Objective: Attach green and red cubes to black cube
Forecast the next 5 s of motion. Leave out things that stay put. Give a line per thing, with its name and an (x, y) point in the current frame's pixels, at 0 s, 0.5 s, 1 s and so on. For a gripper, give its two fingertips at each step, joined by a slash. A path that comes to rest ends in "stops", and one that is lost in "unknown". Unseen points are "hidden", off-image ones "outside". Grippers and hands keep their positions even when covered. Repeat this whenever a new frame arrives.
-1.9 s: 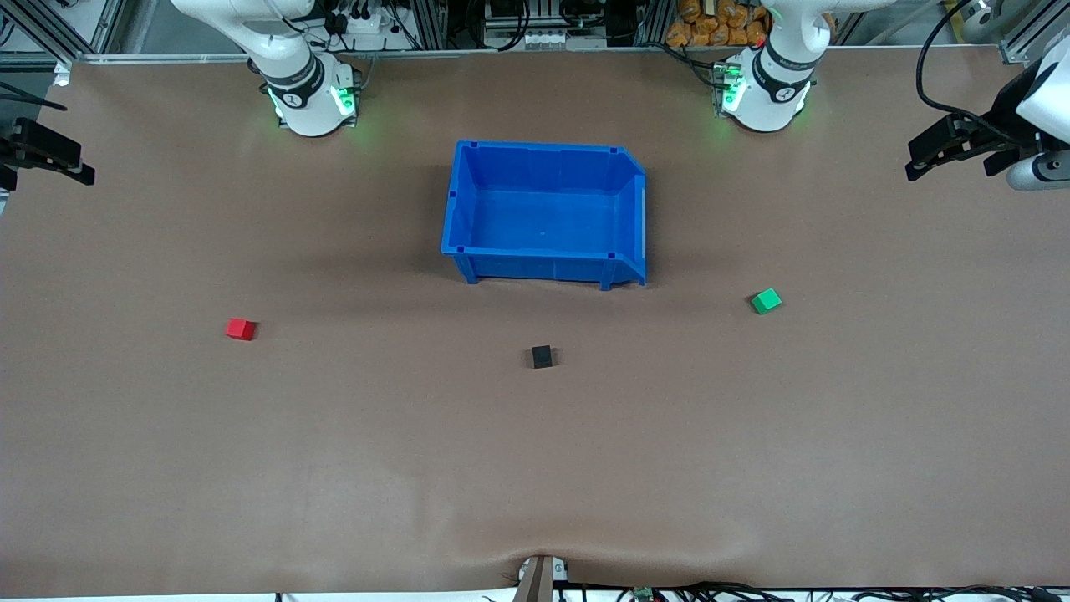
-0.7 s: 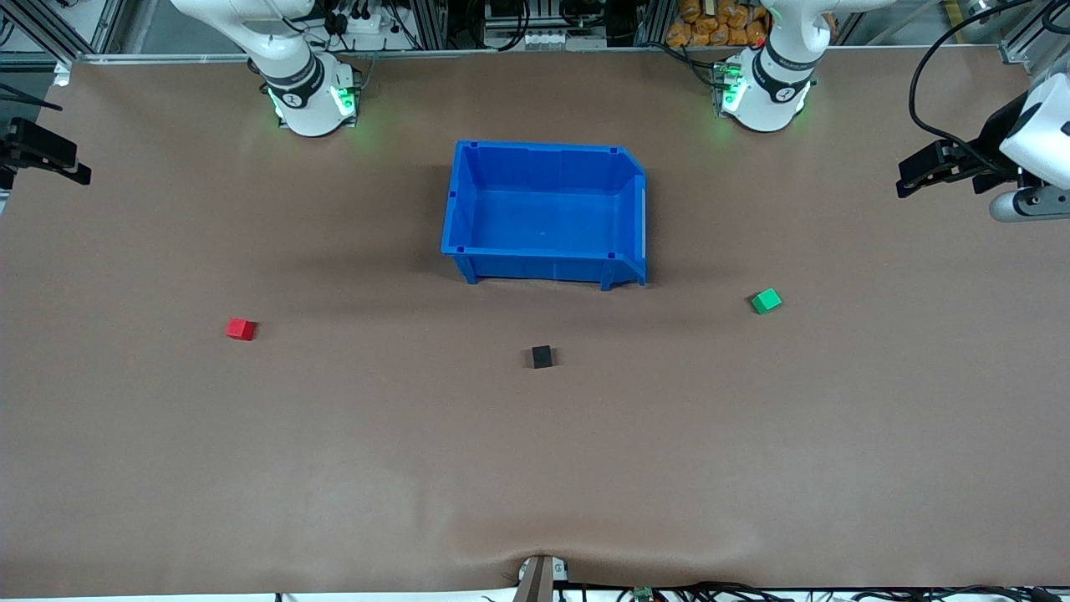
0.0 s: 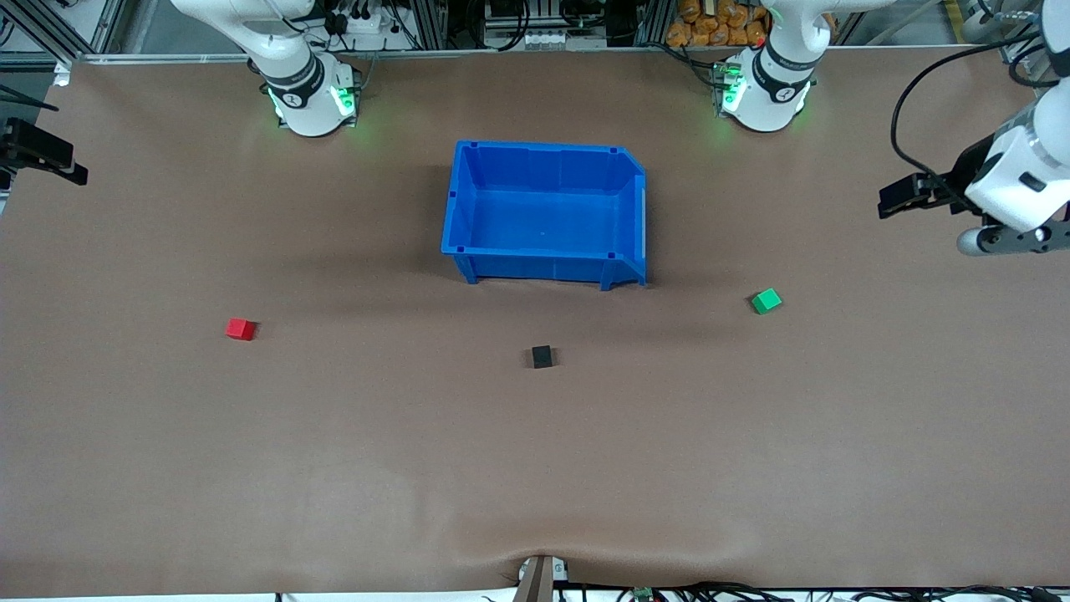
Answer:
red cube: (241, 329) (241, 329) (241, 329) (241, 329) (241, 329) (242, 330) (255, 334) (309, 354) (382, 372) (453, 383) (489, 381)
left gripper: (87, 171)/(84, 182) (90, 176)/(87, 187) (138, 241)/(133, 253) (186, 307)/(180, 319) (227, 348)/(220, 361) (250, 335)/(243, 350) (259, 337)/(251, 356) (312, 351)/(303, 372) (383, 363)/(375, 386) (451, 372)/(445, 397) (487, 369)/(479, 396)
right gripper: (881, 194)/(879, 216) (848, 229)/(850, 249) (827, 249)/(830, 267) (805, 270)/(810, 285) (784, 289)/(789, 302) (752, 301)/(759, 313) (752, 306)/(760, 318) (750, 310)/(759, 322) (750, 312)/(759, 323) (751, 313)/(760, 324) (758, 306)/(765, 324)

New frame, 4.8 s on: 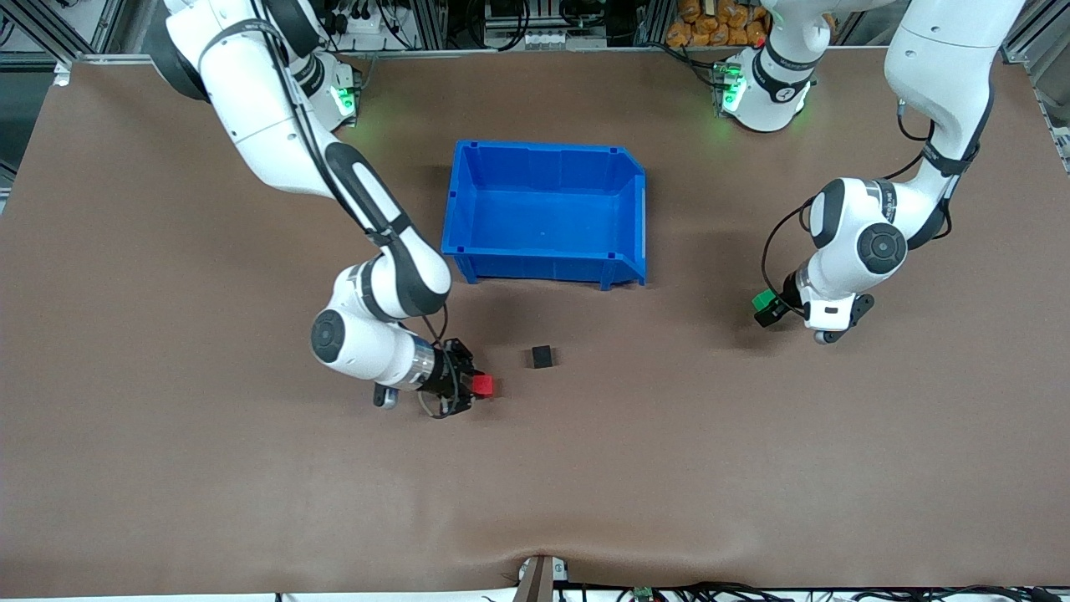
red cube: (481, 385) (506, 374) (520, 360) stops
green cube: (766, 301) (766, 301) (766, 301) (765, 304) (760, 309) (740, 316) (708, 325) (660, 336) (616, 341) (594, 344) (580, 349)
left gripper: (480, 373)/(471, 400) (503, 361)/(496, 390) (520, 348)/(513, 375) (504, 362)/(499, 405) (438, 369)/(435, 426) (289, 349)/(281, 394) (135, 283)/(123, 296) (62, 204)/(57, 217) (66, 187)/(61, 200) (76, 188)/(71, 201) (78, 184)/(73, 197)
right gripper: (757, 308)/(764, 324) (759, 303)/(765, 323) (762, 296)/(769, 320) (762, 299)/(770, 324) (758, 304)/(767, 329) (742, 310)/(749, 336) (712, 318)/(718, 345) (665, 326)/(671, 356) (620, 330)/(629, 360) (597, 334)/(607, 362) (584, 338)/(593, 365)

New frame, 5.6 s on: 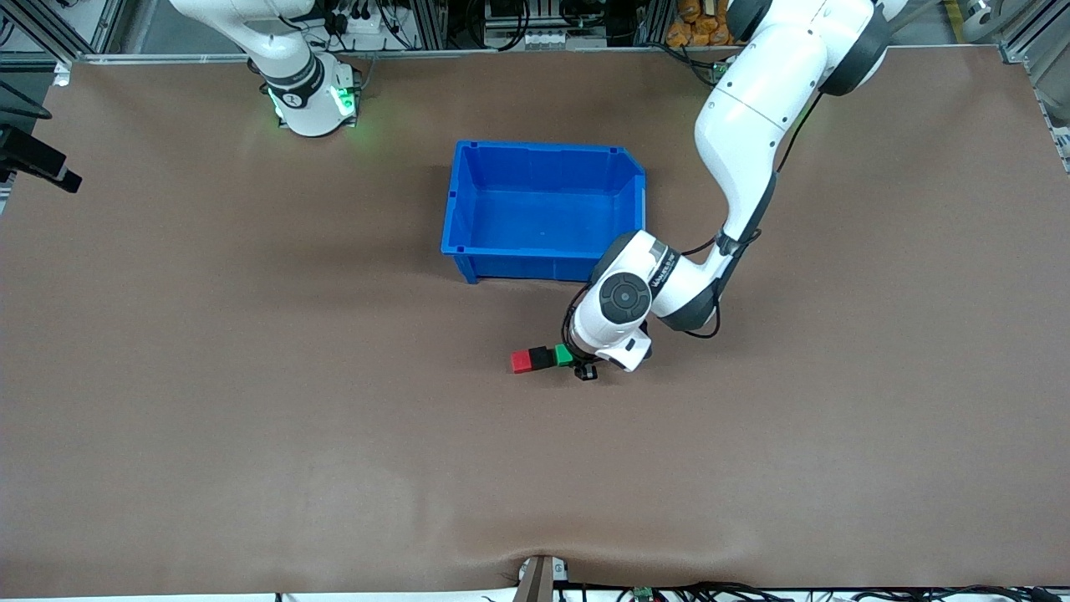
right gripper: (567, 343)/(575, 370) (563, 343)/(571, 370) (562, 343)/(570, 370) (562, 343)/(570, 371) (558, 340)/(565, 369) (558, 341)/(563, 371) (557, 348)/(561, 377) (558, 350)/(563, 390) (597, 353)/(595, 388) (662, 338)/(656, 363) (757, 284)/(758, 306)

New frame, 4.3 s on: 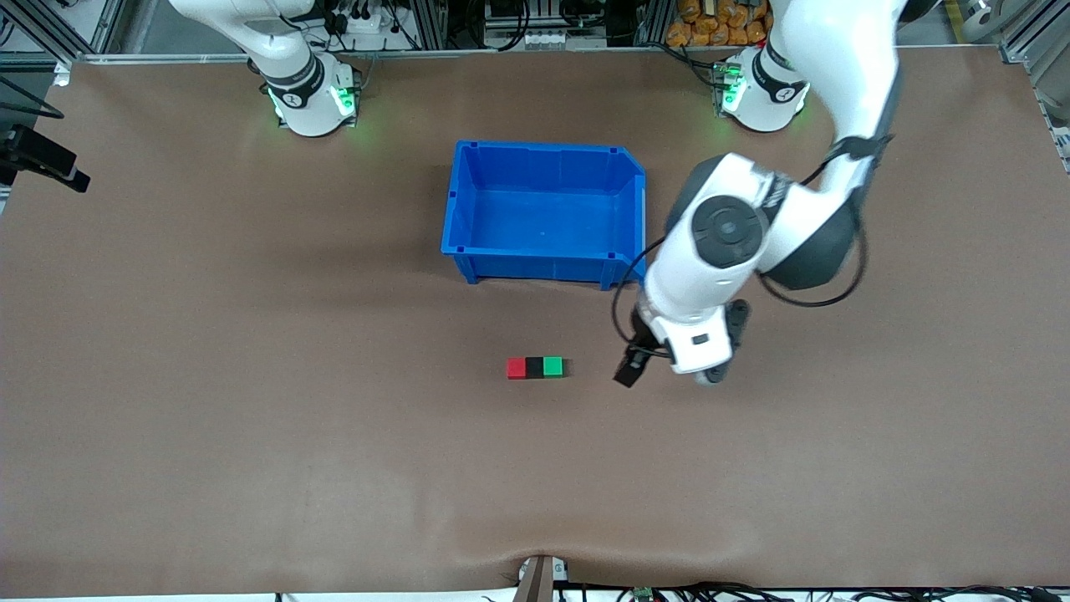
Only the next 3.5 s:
right gripper: (630, 356)/(622, 383) (725, 302)/(724, 325) (820, 248)/(826, 267) (856, 166)/(860, 191) (848, 123)/(852, 152) (851, 115)/(855, 146) (861, 112)/(864, 146) (896, 117)/(896, 152)

